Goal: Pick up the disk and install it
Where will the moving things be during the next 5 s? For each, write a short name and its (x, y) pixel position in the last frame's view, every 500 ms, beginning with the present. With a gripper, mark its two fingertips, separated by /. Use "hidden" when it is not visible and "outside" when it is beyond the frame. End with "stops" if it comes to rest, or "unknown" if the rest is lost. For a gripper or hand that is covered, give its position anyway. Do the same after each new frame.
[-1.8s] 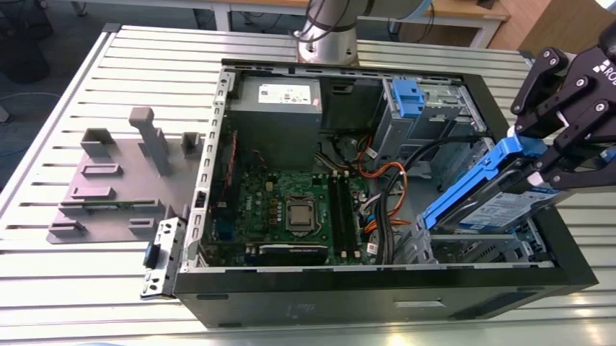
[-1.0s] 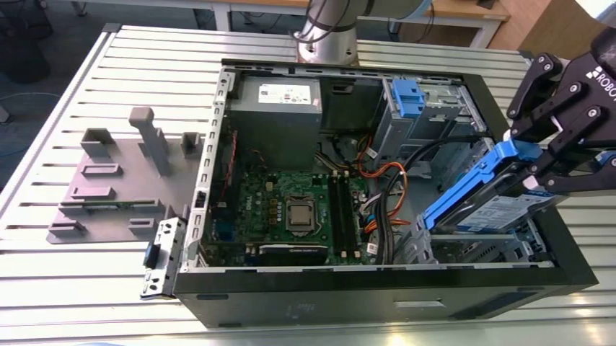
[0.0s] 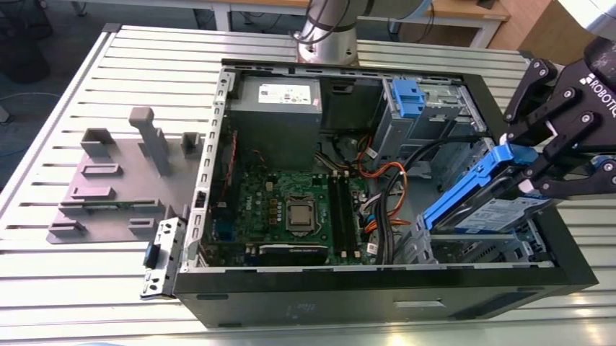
hard disk in blue caddy: (488, 199) (486, 200) (484, 201) (482, 203) (481, 204) (481, 204) (476, 209) (467, 219) (457, 229) (453, 234) (453, 234)
gripper: (490, 169)/(500, 192) (488, 171)/(498, 194) (487, 173)/(496, 196) (485, 174)/(494, 198) (483, 176)/(492, 199) (483, 177)/(492, 200) (483, 177)/(491, 200) (482, 174)/(493, 203) (482, 174)/(493, 202) (484, 182)/(489, 195) (486, 188)/(487, 189)

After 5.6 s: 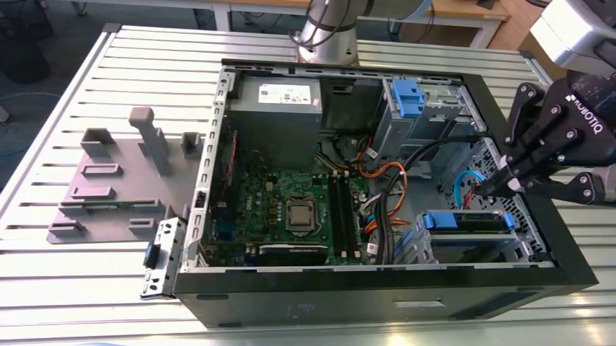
gripper: (492, 189)/(492, 189) (501, 190)/(501, 190) (504, 190)/(504, 190) (502, 191)/(502, 191) (502, 193)/(502, 193) (507, 194)/(507, 195) (509, 194)/(509, 195) (509, 194)/(509, 195) (509, 194)/(509, 195) (511, 195)/(511, 195) (517, 194)/(517, 195)

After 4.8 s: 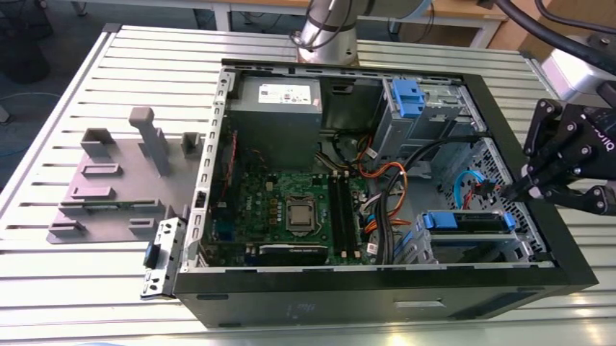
gripper: (514, 195)/(515, 195) (519, 192)/(519, 193) (520, 187)/(520, 187) (519, 184)/(519, 184) (518, 183)/(518, 183) (517, 181)/(519, 186) (515, 174)/(522, 192) (513, 176)/(520, 195) (510, 180)/(517, 199) stops

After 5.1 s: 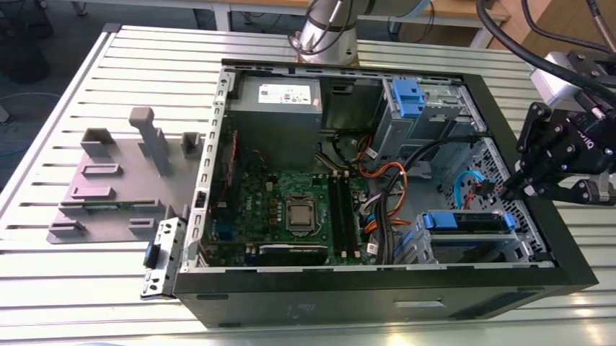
gripper: (509, 185)/(514, 197) (510, 189)/(512, 193) (510, 189)/(512, 193) (504, 192)/(506, 197) (505, 201)/(507, 205) (503, 204)/(505, 209) (500, 205)/(502, 210) (498, 206)/(499, 211) (495, 207)/(497, 212) (491, 209)/(493, 214) (487, 210)/(489, 215)

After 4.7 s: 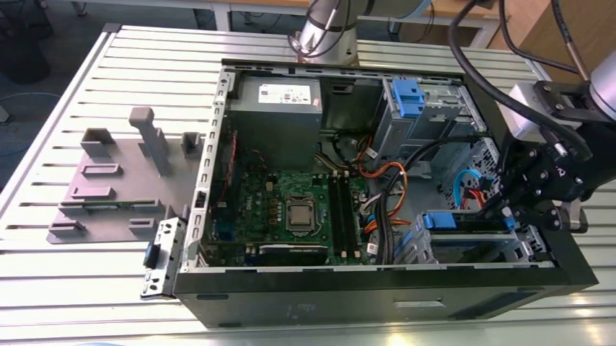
gripper: (490, 209)/(491, 214) (487, 211)/(488, 216) (486, 212)/(487, 217) (484, 212)/(486, 217) (484, 210)/(487, 219) (490, 203)/(494, 213) (498, 196)/(501, 205) (503, 196)/(504, 197) stops

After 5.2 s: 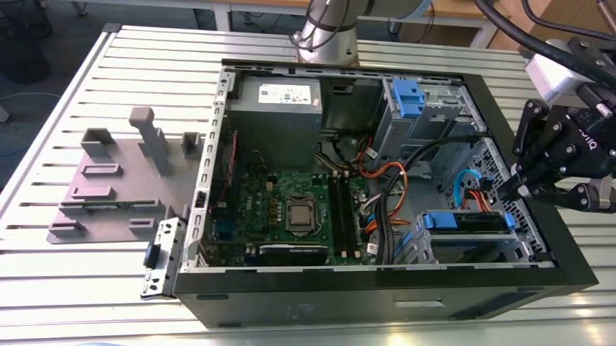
gripper: (506, 194)/(506, 195) (506, 194)/(506, 195) (504, 189)/(508, 200) (501, 184)/(505, 194) (495, 176)/(499, 186) (495, 174)/(499, 184) (499, 174)/(503, 184) (502, 170)/(506, 181) (493, 173)/(497, 183) (488, 177)/(492, 187) (486, 179)/(489, 189)

